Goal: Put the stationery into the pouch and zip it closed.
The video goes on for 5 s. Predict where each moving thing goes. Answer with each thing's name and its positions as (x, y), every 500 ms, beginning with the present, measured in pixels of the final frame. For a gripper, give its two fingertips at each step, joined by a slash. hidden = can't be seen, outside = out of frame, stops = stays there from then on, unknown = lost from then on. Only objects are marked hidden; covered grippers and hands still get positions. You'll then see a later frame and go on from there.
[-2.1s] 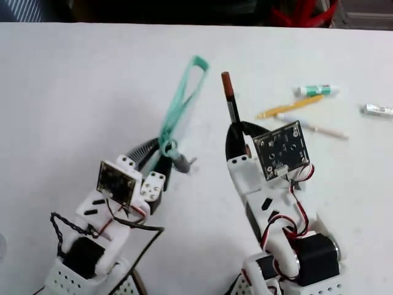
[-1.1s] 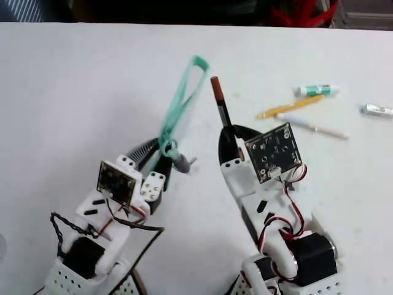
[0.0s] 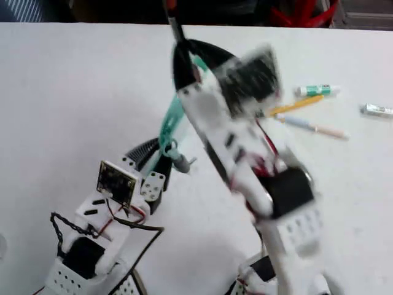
black pen with brown cap: (181, 38) (173, 37) (185, 54) hidden hidden hidden hidden hidden hidden hidden hidden
left gripper: (163, 138)/(168, 141) (161, 136)/(166, 140) (156, 133)/(162, 137) stops
right gripper: (178, 42)/(187, 40) (170, 42)/(178, 40) (181, 61)/(189, 59) (249, 76)/(261, 75) (317, 90)/(333, 92) (347, 100)/(364, 99) (351, 108)/(366, 100) (355, 116)/(368, 101) (361, 119)/(372, 102) (367, 121)/(376, 104) (371, 123)/(379, 110)

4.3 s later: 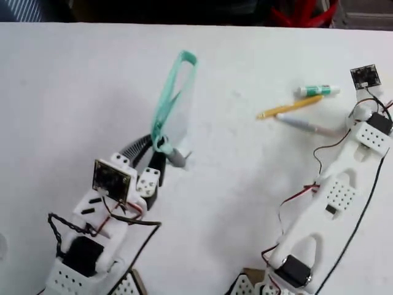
small pale blue lead case: hidden hidden hidden hidden hidden hidden (190, 60) (181, 58) (185, 63) hidden hidden
right gripper: (365, 120)/(374, 102) (369, 122)/(378, 108) (374, 125)/(382, 113) (378, 127)/(386, 119) outside outside (169, 46)/(187, 40) (165, 44)/(180, 39) (183, 55)/(198, 51) (244, 76)/(263, 72) (305, 96)/(328, 92)

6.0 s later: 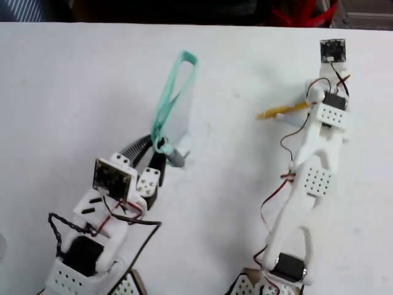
green and white glue stick: hidden hidden (325, 118) hidden hidden (323, 93) (319, 35) (296, 19) (261, 31) (226, 42) (185, 33)
yellow pen: (290, 109) (293, 121) (294, 128) (295, 128) (295, 129) (295, 130) stops
pastel blue and pink pen: (312, 128) (312, 137) (312, 142) (313, 144) (312, 144) (310, 144) stops
right gripper: (316, 108)/(327, 84) (324, 117)/(333, 94) (324, 119)/(337, 103) (318, 113)/(339, 112) (322, 111)/(339, 121) (320, 87)/(335, 95) (306, 25)/(330, 27) (280, 6)/(308, 4) (246, 17)/(273, 12) (212, 27)/(238, 19) (172, 18)/(194, 10)

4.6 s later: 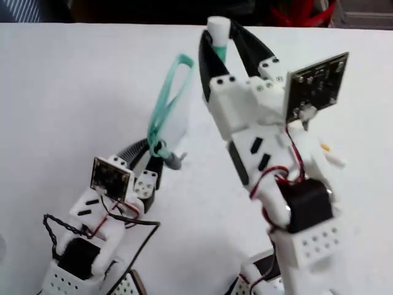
green and white glue stick: (219, 44) (176, 31) (185, 58) hidden hidden hidden hidden hidden hidden hidden hidden
yellow pen: (295, 133) (295, 133) (295, 133) (295, 133) (295, 133) (295, 133) (293, 109) (290, 85) (287, 61) (176, 43) (156, 34)
pastel blue and pink pen: (309, 147) (309, 147) (309, 147) (309, 147) (309, 147) (309, 147) (304, 153) (298, 158) (292, 164) hidden (292, 164)
left gripper: (153, 138)/(159, 141) (153, 138)/(159, 141) (153, 138)/(159, 141) (153, 138)/(159, 141) (146, 135)/(152, 138) stops
right gripper: (206, 29)/(231, 20) (163, 15)/(185, 7) (173, 44)/(191, 38) (187, 67)/(223, 53) (290, 64)/(321, 61) (283, 131)/(298, 119) (282, 98)/(297, 88) (282, 65)/(296, 58) (281, 33)/(295, 28) (155, 15)/(172, 7) (130, 0)/(147, 0)

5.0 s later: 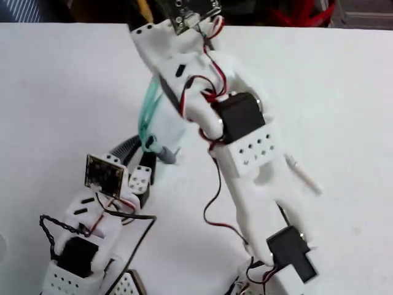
yellow pen: (156, 34) (161, 42) hidden hidden hidden hidden hidden hidden hidden hidden hidden
pastel blue and pink pen: (292, 164) (292, 164) hidden (292, 164) (292, 164) (292, 163) (300, 140) (290, 134) (239, 79) (171, 44) (146, 54)
right gripper: (130, 0)/(147, 0) (144, 17)/(161, 10) (211, 38)/(241, 27) (297, 120)/(316, 103) (280, 158)/(294, 146) (281, 157)/(287, 151) (288, 130)/(296, 123) (273, 116)/(285, 109) (222, 61)/(240, 55) (153, 25)/(170, 18) (130, 41)/(144, 34)

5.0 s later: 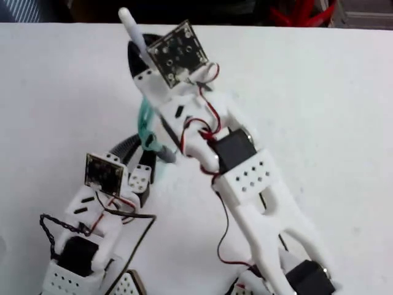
translucent pouch with teal zipper: (162, 109) (162, 109) (162, 109) (163, 109) (163, 109) (163, 109) (163, 110) (167, 117) stops
left gripper: (144, 133)/(150, 136) (144, 133)/(150, 136) (144, 133)/(150, 136) (144, 133)/(150, 136) (144, 133)/(150, 136) (144, 133)/(150, 136) (144, 133)/(150, 136) (143, 132)/(161, 139) (139, 130)/(165, 137) stops
right gripper: (130, 41)/(144, 34) (139, 59)/(160, 45) (141, 67)/(165, 50) (146, 57)/(171, 42) (149, 55)/(172, 43) (163, 54)/(174, 50) (158, 63)/(166, 60) (165, 78)/(171, 75) (165, 80)/(172, 76) (161, 104)/(169, 97) (157, 137)/(167, 124)

